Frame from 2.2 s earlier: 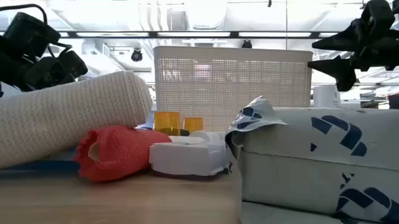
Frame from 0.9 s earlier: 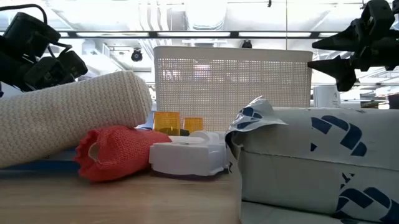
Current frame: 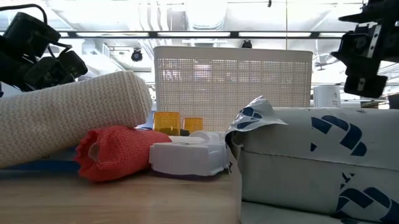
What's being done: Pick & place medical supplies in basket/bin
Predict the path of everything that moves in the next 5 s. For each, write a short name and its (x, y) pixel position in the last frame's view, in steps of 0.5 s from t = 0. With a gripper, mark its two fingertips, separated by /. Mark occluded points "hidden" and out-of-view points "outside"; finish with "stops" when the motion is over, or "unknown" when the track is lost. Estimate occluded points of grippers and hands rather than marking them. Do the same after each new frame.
white mesh basket: (233, 93) (233, 93) (233, 93) (230, 93) (216, 94) (196, 94) (196, 94) (196, 94) (193, 96) stops
robot's right gripper: (340, 21)/(333, 53) outside (310, 17)/(325, 26) (333, 74)/(351, 71) (286, 77)/(300, 82) (274, 74)/(287, 79) (332, 97)/(347, 94) (327, 130)/(336, 123) (321, 133)/(329, 128) (325, 144)/(334, 139) (325, 152)/(333, 148)

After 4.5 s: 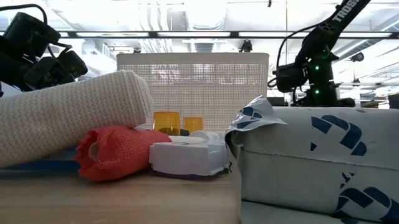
robot's left gripper: (103, 119)/(99, 114) (103, 119)/(99, 114) (103, 119)/(99, 114) (103, 119)/(99, 114) (103, 119)/(99, 114) (103, 119)/(99, 114) (95, 122)/(101, 105) (60, 104)/(73, 98) (22, 111)/(35, 117) (7, 116)/(22, 124) (54, 111)/(70, 114)
robot's right gripper: (325, 144)/(334, 139) (325, 152)/(333, 148) (315, 127)/(317, 127) (270, 40)/(272, 42) (214, 40)/(219, 44) (201, 32)/(216, 40) (215, 18)/(231, 26) (219, 23)/(234, 29) (222, 38)/(237, 41) (224, 48)/(238, 50) (226, 53)/(240, 53)

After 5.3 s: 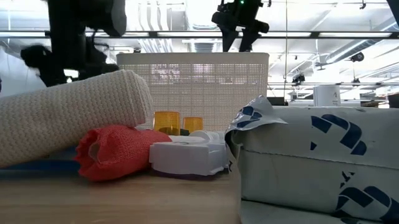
robot's left gripper: (69, 110)/(84, 112) (66, 115)/(76, 117) (59, 113)/(56, 111) (45, 139)/(37, 142) (49, 129)/(44, 129) (144, 7)/outside (161, 43)/(172, 42) (152, 4)/outside (133, 15)/outside stops
robot's right gripper: (225, 54)/(240, 54) (227, 59)/(241, 59) (226, 59)/(241, 59) (226, 59)/(241, 59) (226, 58)/(240, 58) (221, 40)/(236, 43) (241, 29)/(254, 31) (297, 65)/(308, 66) (324, 117)/(336, 114) (322, 135)/(334, 132) (313, 95)/(320, 98)

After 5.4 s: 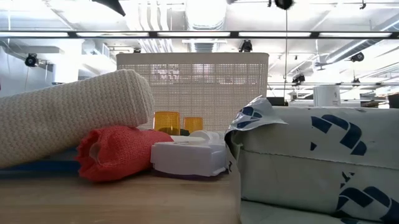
amber pill bottle: (193, 131) (193, 131) (193, 131) (194, 131) (195, 131) (200, 123) (215, 84) (221, 44) (186, 1) hidden hidden
robot's left gripper: (125, 14)/outside (90, 22)/(92, 5) (135, 67)/(153, 39) (183, 100)/(215, 91) (178, 116)/(212, 116) (181, 122)/(207, 121) (188, 122)/(201, 122) (229, 6)/outside outside outside (122, 44)/(132, 40)
robot's right gripper: outside/(241, 1) (211, 12)/(224, 26) (252, 11)/(272, 18) (271, 16)/(288, 20) (286, 17)/(302, 20) (287, 20)/(302, 23) (286, 20)/(301, 23) (286, 18)/(300, 21) (280, 10)/(293, 17) (281, 8)/(291, 17) (282, 14)/(287, 26)

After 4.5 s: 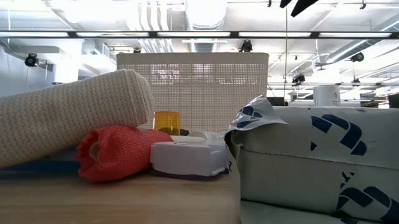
robot's left gripper: outside (122, 44)/(132, 40) (129, 105)/(126, 112) (132, 122)/(124, 126) (125, 137)/(117, 140) (129, 140)/(126, 141) (189, 0)/outside (172, 47)/(182, 46) outside (141, 62)/(157, 44) (163, 103)/(174, 104)
robot's right gripper: (281, 8)/(291, 17) (282, 14)/(287, 26) (279, 21)/(284, 32) (281, 27)/(287, 37) (280, 27)/(287, 38) (278, 28)/(287, 38) (276, 26)/(284, 37) (274, 22)/(281, 33) (284, 8)/(285, 27) (276, 25)/(278, 48) (292, 34)/(292, 54)

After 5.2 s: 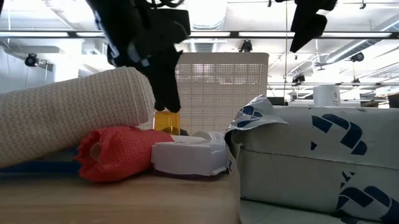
robot's left gripper: (164, 108)/(178, 110) (169, 117)/(183, 118) (167, 116)/(180, 117) (163, 113)/(176, 114) (163, 113)/(175, 114) (146, 103)/(155, 105) (132, 83)/(148, 76) (149, 93)/(159, 91) (163, 109)/(161, 112) (169, 119)/(169, 120) (173, 122)/(174, 123)
robot's right gripper: (294, 33)/(292, 52) (295, 38)/(293, 55) (368, 96)/(351, 105) (332, 137)/(345, 140) (330, 156)/(339, 154) (280, 47)/(285, 57) (221, 41)/(229, 49) (222, 24)/(232, 32) outside/(285, 8) (285, 23)/(296, 33) (283, 23)/(294, 32)

